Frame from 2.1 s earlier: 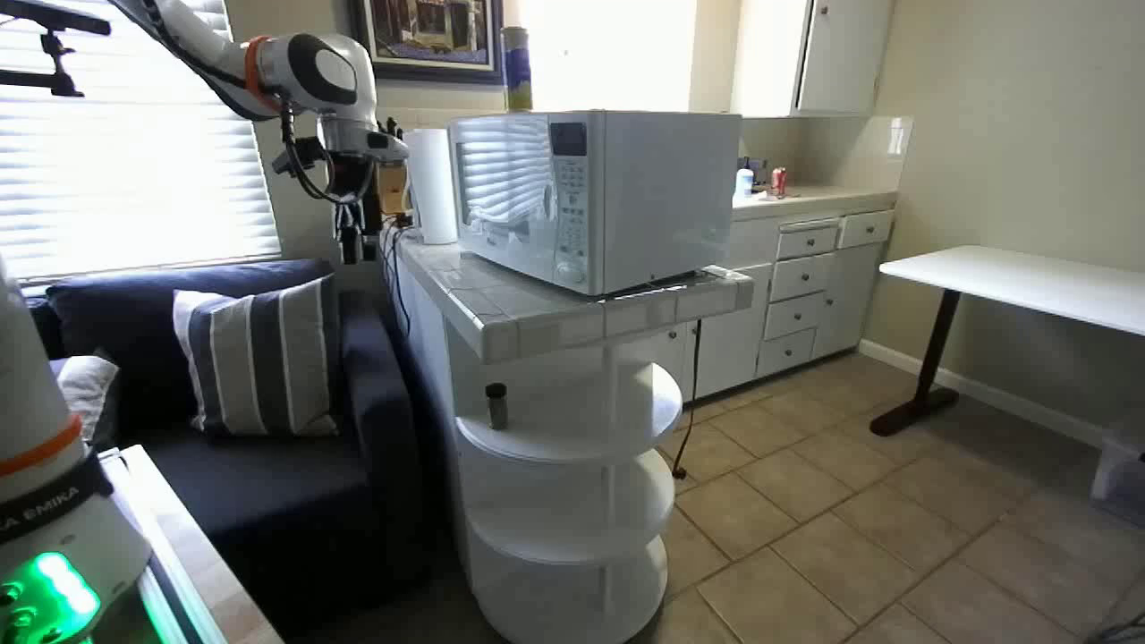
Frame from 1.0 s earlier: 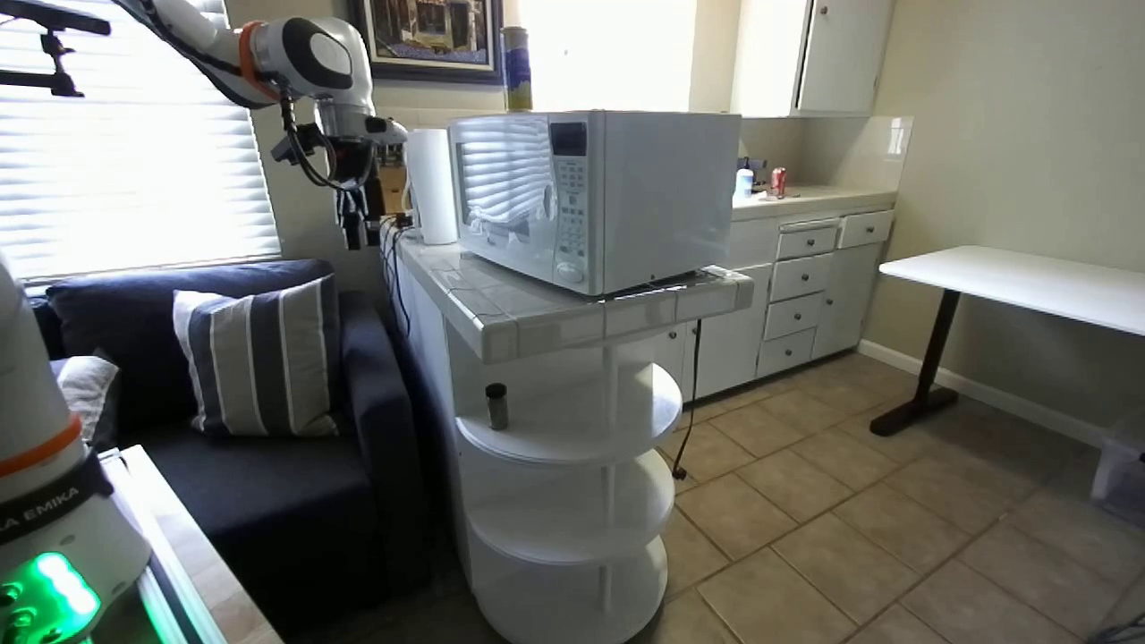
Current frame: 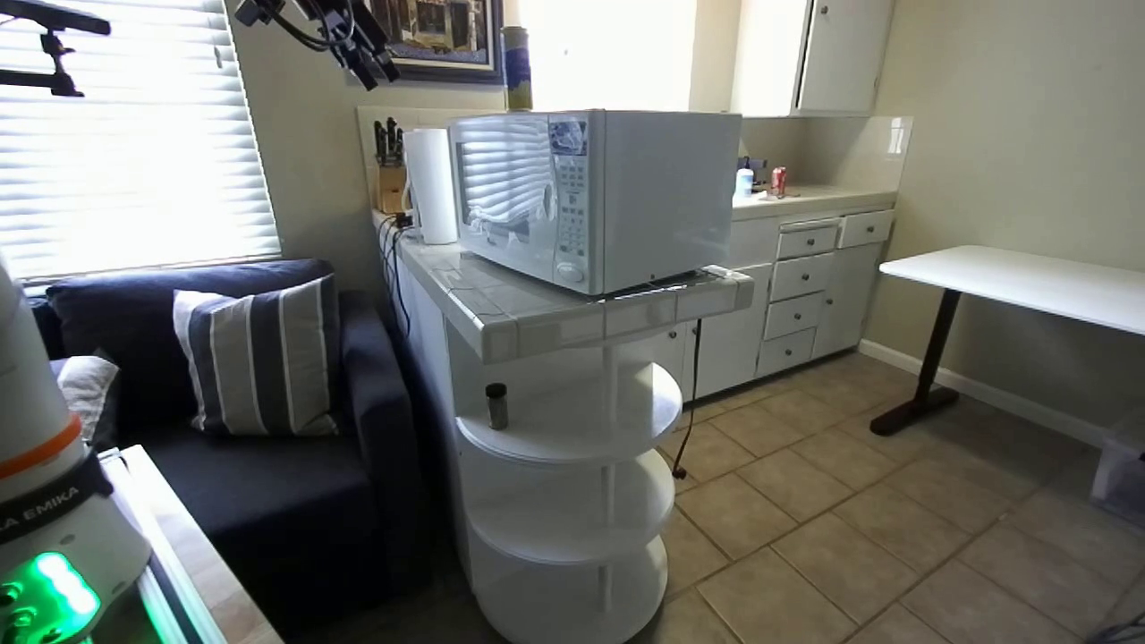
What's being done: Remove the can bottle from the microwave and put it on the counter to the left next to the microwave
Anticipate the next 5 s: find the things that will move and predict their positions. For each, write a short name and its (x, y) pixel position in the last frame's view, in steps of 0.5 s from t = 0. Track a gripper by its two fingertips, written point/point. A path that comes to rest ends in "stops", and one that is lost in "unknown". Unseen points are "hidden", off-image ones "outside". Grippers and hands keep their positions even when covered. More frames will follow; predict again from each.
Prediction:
yellow and blue can: (517, 70) (517, 70) (517, 70) (517, 70) (517, 70) (517, 70) (517, 70) (516, 69) (497, 60) (477, 50) (453, 47)
gripper: (397, 79)/(376, 89) (441, 34)/(414, 43) (463, 23)/(434, 32) (463, 23)/(434, 32) (473, 29)/(443, 37) (506, 29)/(476, 36) (524, 39)/(494, 45) (531, 44)/(504, 48) (533, 49)/(511, 52) (523, 46)/(504, 49) (449, 8)/(428, 11)

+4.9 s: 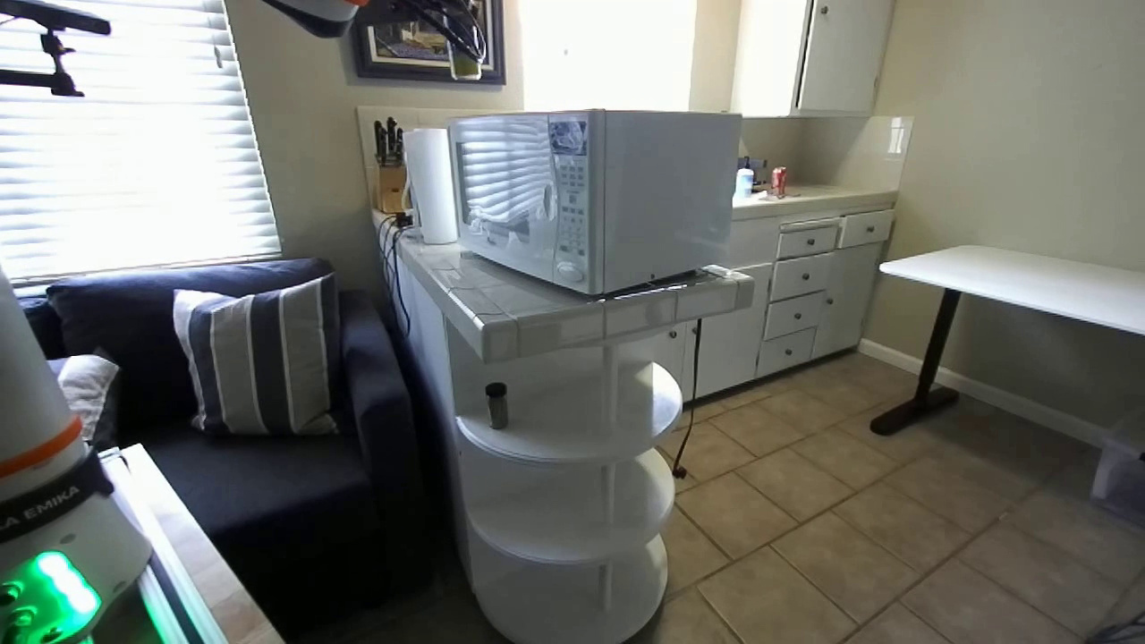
yellow and blue can: (463, 43) (426, 59) (388, 76) (352, 93) (349, 118) (349, 147) (370, 182) (399, 194) (410, 198) (421, 201) (431, 207)
gripper: (475, 14)/(455, 17) (386, 23)/(364, 22) (364, 63)/(342, 59) (371, 78)/(349, 74) (363, 108)/(342, 103) (367, 133)/(347, 128) (390, 167)/(372, 162) (416, 180)/(400, 176) (426, 185)/(410, 182) (437, 185)/(422, 183) (445, 194)/(430, 191)

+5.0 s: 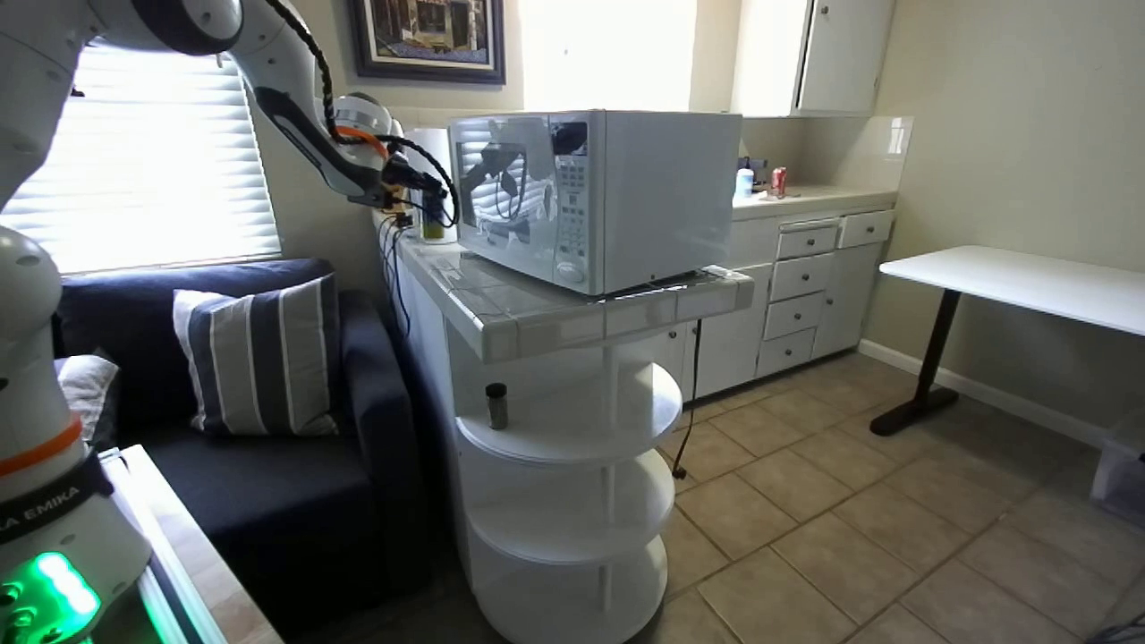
gripper: (445, 194)/(430, 191) (451, 199)/(436, 197) (454, 201)/(440, 199) (456, 197)/(435, 194) (450, 195)/(429, 190) (432, 200)/(412, 193) (401, 205)/(383, 195) (371, 179)/(346, 172) (373, 140)/(351, 146) (367, 77)/(338, 99) (367, 77)/(338, 100)

